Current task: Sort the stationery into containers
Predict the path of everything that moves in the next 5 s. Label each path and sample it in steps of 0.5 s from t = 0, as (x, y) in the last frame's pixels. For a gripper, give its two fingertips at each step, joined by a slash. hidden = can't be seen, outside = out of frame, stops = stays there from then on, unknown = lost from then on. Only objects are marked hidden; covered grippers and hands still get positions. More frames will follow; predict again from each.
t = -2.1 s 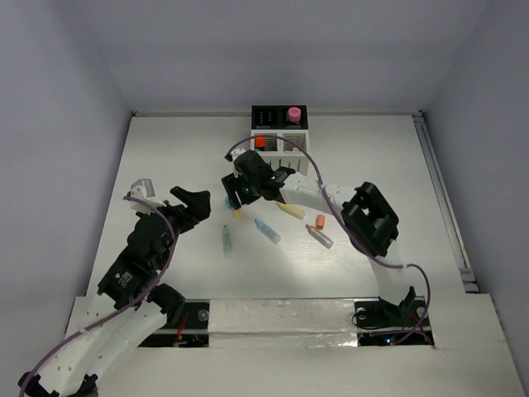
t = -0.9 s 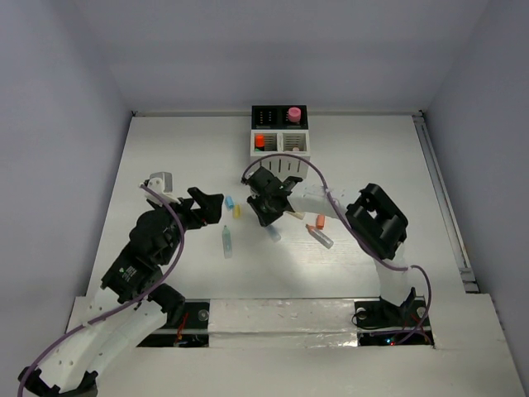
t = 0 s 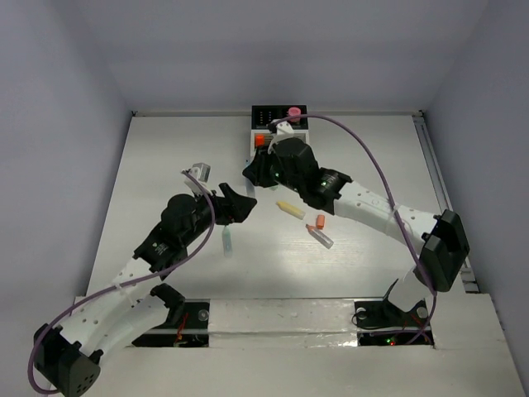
blue highlighter body: (250, 179) (245, 184) (243, 189) (229, 183) (225, 173) (229, 169) (230, 166) (230, 165) (230, 165) (231, 170) (239, 188)
blue highlighter cap: hidden hidden hidden (229, 202) (229, 202) (229, 202) (229, 202) hidden (234, 203) hidden (258, 145)
robot's left gripper: (236, 199)/(254, 199) (243, 194)/(254, 194) (246, 193)/(249, 193) (232, 192)/(235, 192) (226, 175)/(229, 176) (237, 170)/(238, 172) (236, 169)/(238, 171) (236, 169)/(238, 171) (236, 168)/(237, 170) (237, 171)/(238, 174) (247, 193)/(246, 195)
robot's right gripper: (245, 169)/(250, 169) (241, 174)/(246, 173) (239, 180)/(243, 179) (245, 171)/(258, 165) (236, 193)/(246, 187) (222, 191)/(235, 183) (222, 204)/(233, 193) (227, 201)/(233, 196) (227, 198)/(231, 195) (236, 160)/(240, 159) (256, 135)/(258, 135)

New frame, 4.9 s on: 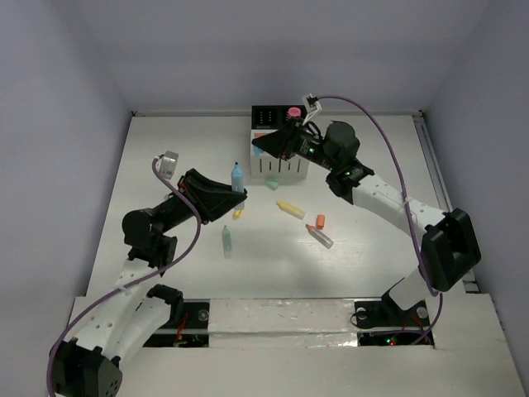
blue highlighter body: (238, 187) (244, 193) (246, 191) (246, 186) (247, 186) (247, 185) (246, 183) (246, 177) (253, 176) (260, 182) (252, 142)
blue highlighter cap: (258, 147) (259, 137) (254, 141) (246, 149) (246, 151) (245, 152) (245, 158) (246, 156) (255, 154) (266, 160) (253, 122)
robot's left gripper: (245, 189)/(245, 192) (251, 198)/(251, 200) (252, 197)/(252, 198) (252, 188)/(252, 190) (253, 189)/(253, 191) (253, 189)/(253, 190) (252, 186)/(252, 188) (252, 179)/(252, 181) (258, 177)/(258, 179) (264, 184)/(264, 185) (254, 146)/(255, 147)
robot's right gripper: (254, 139)/(256, 138) (261, 125)/(261, 124) (246, 139)/(244, 138) (244, 142)/(242, 141) (244, 143)/(243, 142) (243, 143)/(241, 142) (243, 149)/(241, 148) (244, 152)/(242, 150) (252, 152)/(251, 150) (261, 162)/(261, 160) (269, 193)/(274, 186)

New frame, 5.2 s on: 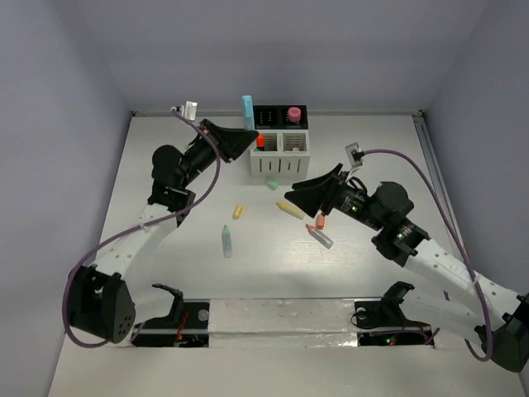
blue highlighter body: (250, 126) (255, 98) (267, 99) (274, 100) (270, 102) hidden hidden hidden hidden hidden hidden
blue highlighter cap: (247, 106) (254, 81) (268, 84) (276, 85) (272, 87) hidden (262, 127) stops
robot's left gripper: (255, 129)/(256, 130) (258, 95)/(261, 95) (269, 103)/(271, 103) (274, 102)/(276, 103) (270, 105)/(273, 105) (262, 103)/(269, 104) (259, 104)/(269, 106) (228, 85)/(251, 88) (228, 179)/(251, 179) (198, 175)/(226, 178) (196, 178)/(225, 183)
robot's right gripper: (285, 192)/(292, 185) (292, 214)/(304, 210) (294, 213)/(306, 208) (295, 213)/(307, 208) (297, 212)/(309, 208) (297, 212)/(309, 208) (297, 212)/(309, 208) (298, 211)/(308, 209) (290, 215)/(305, 210) (270, 207)/(287, 201) (281, 212)/(294, 203)

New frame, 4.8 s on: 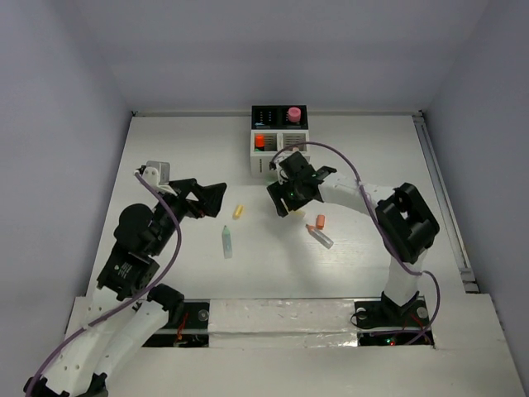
yellow highlighter body: (291, 210) (290, 210) (282, 202) (255, 166) (235, 177) (231, 177) (224, 177) (211, 172) stops
robot's left gripper: (196, 178)/(225, 183) (197, 178)/(226, 184) (211, 181)/(234, 188) (225, 186)/(245, 193) (228, 185)/(241, 189) (234, 187)/(237, 188) (231, 187)/(234, 188) (215, 181)/(218, 181) stops
robot's right gripper: (279, 213)/(294, 204) (282, 208)/(290, 203) (274, 194)/(279, 192) (250, 155)/(254, 155) (230, 168)/(234, 167) (226, 171)/(230, 170) (228, 173)/(243, 168) (238, 195)/(257, 191) (233, 212)/(253, 207) (239, 212)/(258, 206) (254, 206)/(266, 201)

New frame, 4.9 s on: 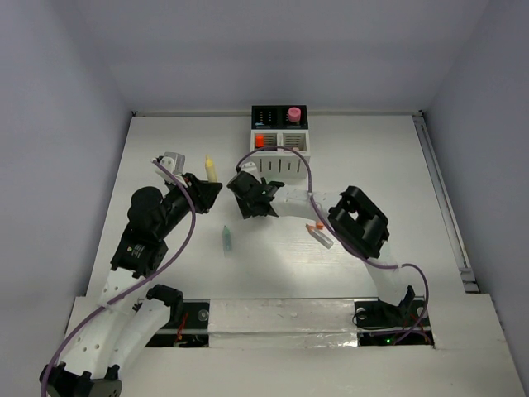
yellow highlighter cap: hidden hidden (243, 203) (242, 202) hidden (248, 227) (253, 230) (256, 232) stops
robot's right gripper: (250, 208)/(264, 203) (254, 207)/(268, 202) (233, 213)/(251, 210) (234, 205)/(250, 202) (243, 199)/(250, 198) (251, 221)/(251, 221) (250, 234)/(255, 236) (259, 224)/(272, 224) (249, 227)/(266, 221) (253, 232)/(264, 227) (257, 229)/(263, 227)

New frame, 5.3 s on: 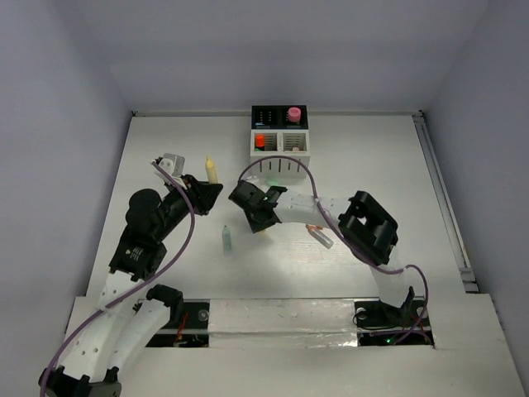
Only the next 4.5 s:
yellow highlighter body: (212, 174) (218, 175) (220, 176) (220, 176) (219, 177) (219, 179) (220, 179) (221, 179) (226, 186) (231, 186)
yellow highlighter cap: (260, 227) (238, 138) (226, 139) (217, 141) (216, 147) (217, 153) (219, 157) (219, 161) (224, 169) (232, 169)
robot's left gripper: (217, 183)/(220, 184) (222, 184)/(224, 185) (225, 186)/(228, 187) (224, 186)/(227, 187) (224, 186)/(227, 186) (223, 188)/(226, 189) (224, 188)/(227, 189) (224, 188)/(227, 188) (230, 197)/(232, 198) (233, 195)/(236, 196)
robot's right gripper: (259, 225)/(264, 223) (249, 146)/(256, 145) (214, 136)/(220, 135) (213, 139)/(219, 138) (212, 145)/(218, 144) (211, 153)/(217, 151) (214, 158)/(219, 157) (212, 160)/(218, 159) (220, 173)/(225, 172) (225, 173)/(230, 172)

